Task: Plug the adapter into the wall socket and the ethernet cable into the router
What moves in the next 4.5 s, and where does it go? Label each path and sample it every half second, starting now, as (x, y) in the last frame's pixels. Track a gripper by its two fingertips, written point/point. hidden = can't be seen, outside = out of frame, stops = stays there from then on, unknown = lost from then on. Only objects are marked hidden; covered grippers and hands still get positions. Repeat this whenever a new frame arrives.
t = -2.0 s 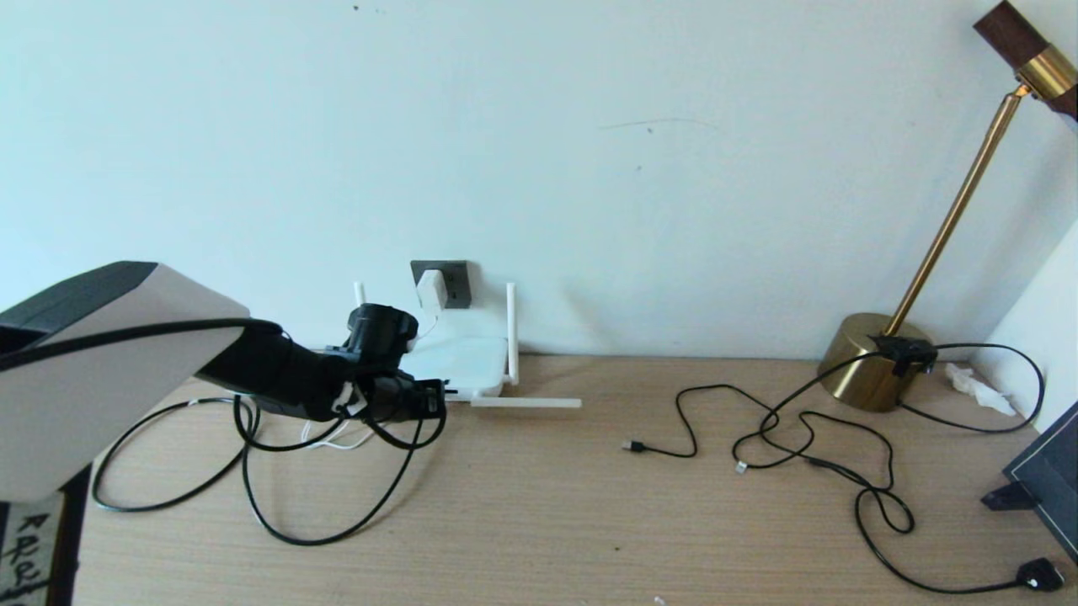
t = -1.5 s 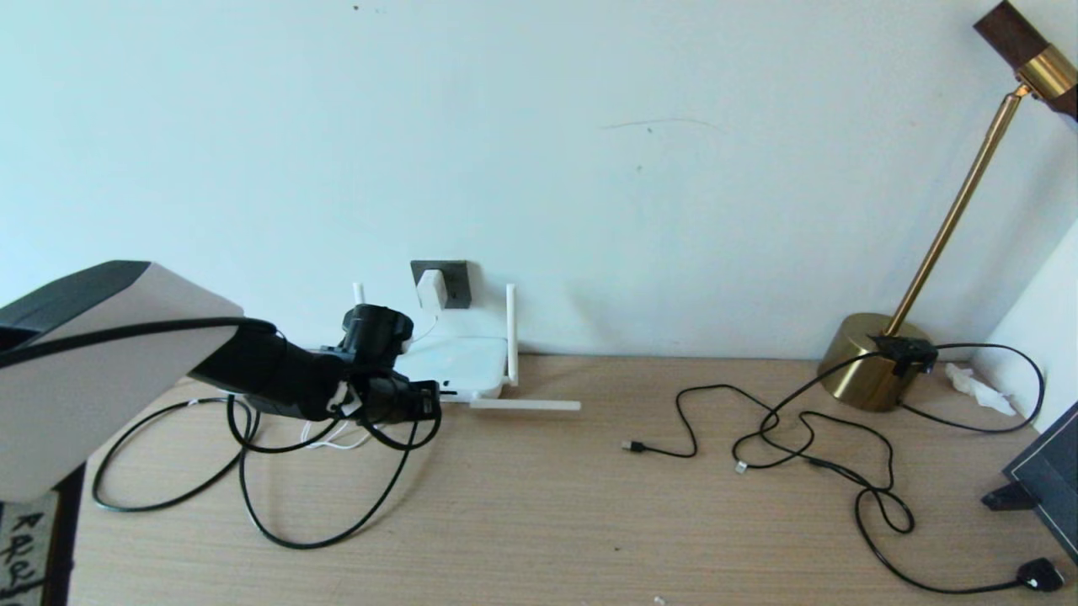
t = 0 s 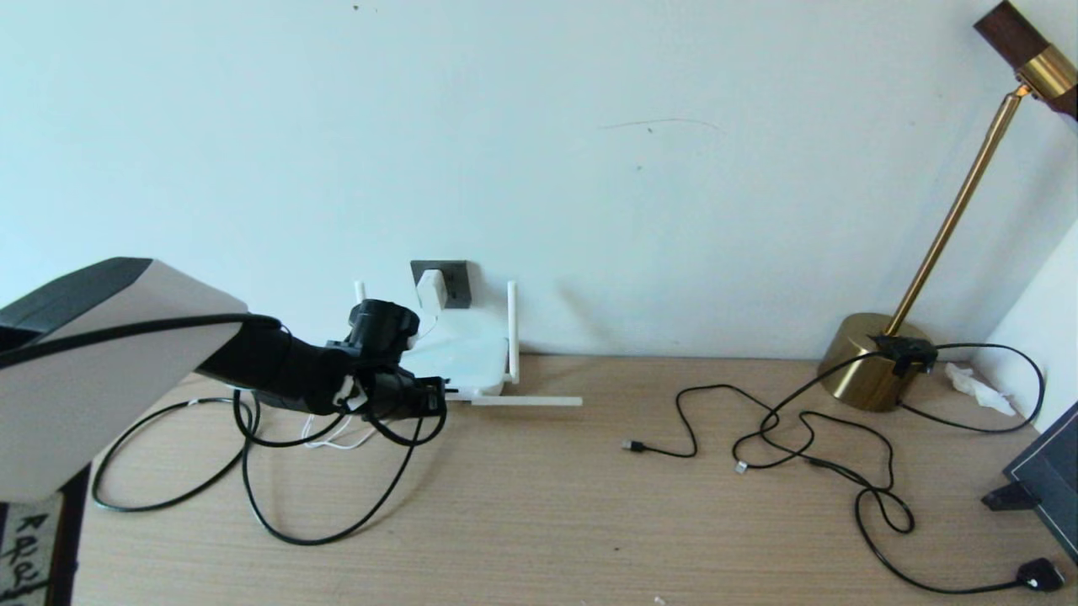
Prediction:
black ethernet cable: (261, 470) (261, 470) (261, 470) (260, 471) (260, 470) (262, 468) (264, 468) (259, 478) (251, 490) (248, 495)
robot's left gripper: (426, 401)/(430, 400) (428, 401)/(431, 400) (425, 400)/(429, 400) (422, 401)/(426, 401) (422, 400)/(426, 400) (424, 395)/(428, 395) (426, 396)/(430, 396) (426, 407)/(430, 407) (408, 446)/(412, 446) (419, 458)/(423, 457)

